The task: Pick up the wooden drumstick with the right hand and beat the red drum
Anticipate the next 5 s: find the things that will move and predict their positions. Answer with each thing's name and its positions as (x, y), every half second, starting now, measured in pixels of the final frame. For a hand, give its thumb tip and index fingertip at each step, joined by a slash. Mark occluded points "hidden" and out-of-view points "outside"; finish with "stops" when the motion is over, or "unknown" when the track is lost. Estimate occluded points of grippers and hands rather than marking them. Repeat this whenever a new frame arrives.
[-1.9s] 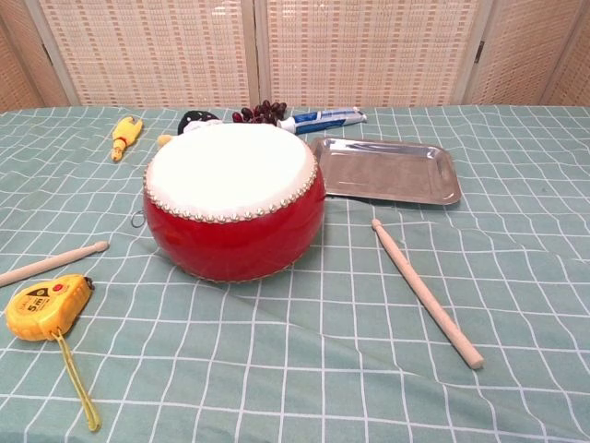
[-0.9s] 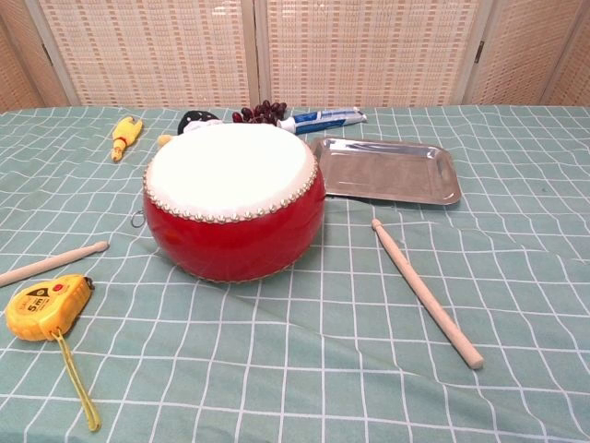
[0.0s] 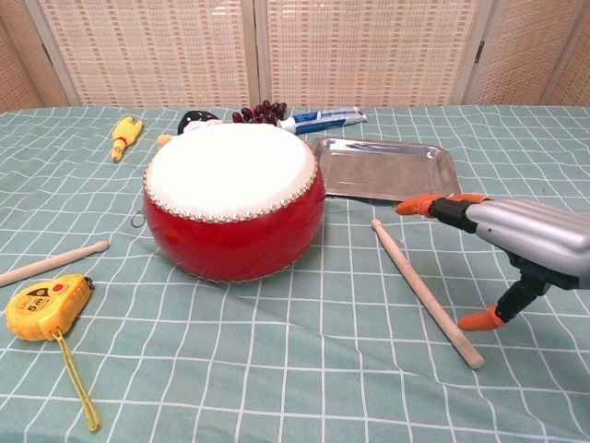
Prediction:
wooden drumstick: (427, 293) (427, 293) (439, 281) (460, 267) (464, 266) (465, 267) (465, 267) (465, 267) (466, 267) (456, 262) (453, 219)
five-fingered robot hand: (459, 324)/(398, 209) (437, 330)/(377, 221) (466, 308)/(416, 208) (496, 276)/(457, 192) (449, 260)/(432, 217) (423, 262)/(413, 236) (422, 264)/(415, 245) (425, 265)/(418, 248) (430, 270)/(422, 253) (432, 270)/(426, 255) (441, 222)/(439, 207)

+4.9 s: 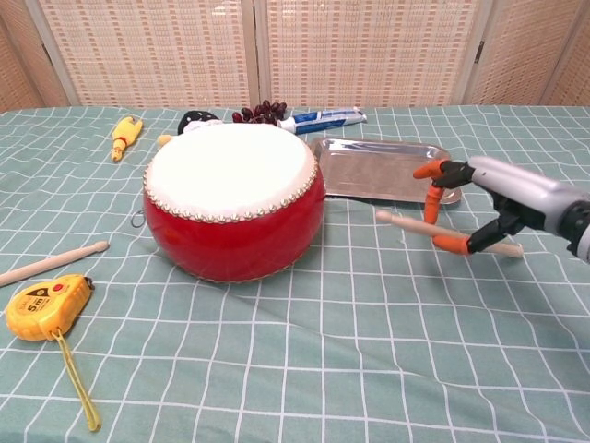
wooden drumstick: (449, 234) (468, 158) (469, 160) (451, 170) (466, 171) (476, 172) (469, 172) (454, 172) (452, 191) (461, 193) (468, 159)
five-fingered robot hand: (434, 240)/(430, 223) (467, 150)/(478, 140) (476, 142)/(481, 135) (458, 148)/(451, 142) (464, 166)/(446, 153) (468, 183)/(445, 166) (458, 200)/(439, 184) (439, 215)/(425, 203) (422, 219)/(441, 212) (419, 212)/(457, 212) (425, 186)/(472, 187)

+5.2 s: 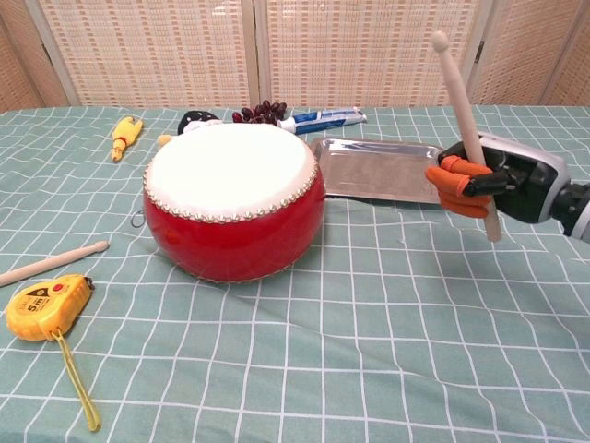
wooden drumstick: (468, 138) (388, 98) (339, 115) (323, 113) (318, 97) (329, 103) (339, 126) (326, 77) (330, 116) (323, 78) (329, 114)
five-fingered robot hand: (427, 173)/(478, 172) (391, 133)/(420, 122) (355, 141)/(372, 124) (340, 139)/(358, 122) (334, 127)/(355, 110) (345, 131)/(365, 116) (354, 150)/(372, 138) (336, 116)/(360, 103) (346, 141)/(367, 128) (331, 119)/(357, 106) (344, 139)/(366, 126)

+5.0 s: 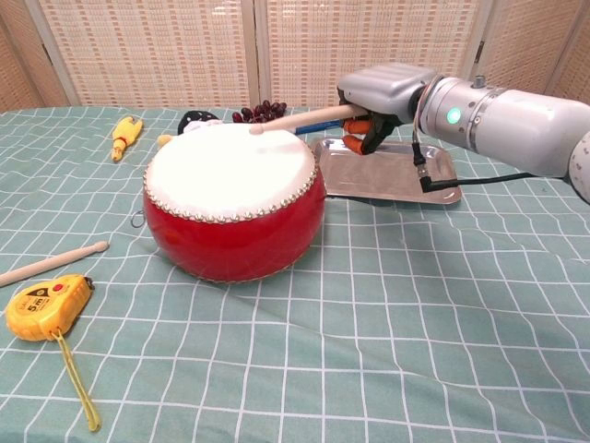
wooden drumstick: (329, 114) (325, 103) (328, 95) (328, 86) (327, 83) (328, 94) (328, 70) (331, 130) (350, 130) (361, 77) (388, 112)
five-fingered robot hand: (344, 139)/(366, 126) (336, 135)/(360, 122) (341, 125)/(363, 113) (338, 121)/(363, 110) (336, 120)/(361, 109) (338, 127)/(363, 117) (335, 109)/(361, 102) (343, 152)/(364, 142) (363, 152)/(384, 142) (368, 110)/(393, 101) (395, 146)/(416, 127)

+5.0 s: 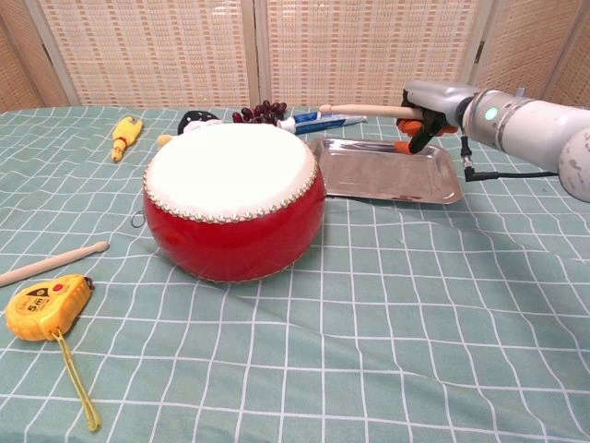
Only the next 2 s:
wooden drumstick: (388, 112) (373, 158) (376, 174) stops
five-fingered robot hand: (395, 146)/(416, 127) (383, 166)/(384, 152) (396, 161)/(390, 146) (423, 134)/(414, 115) outside

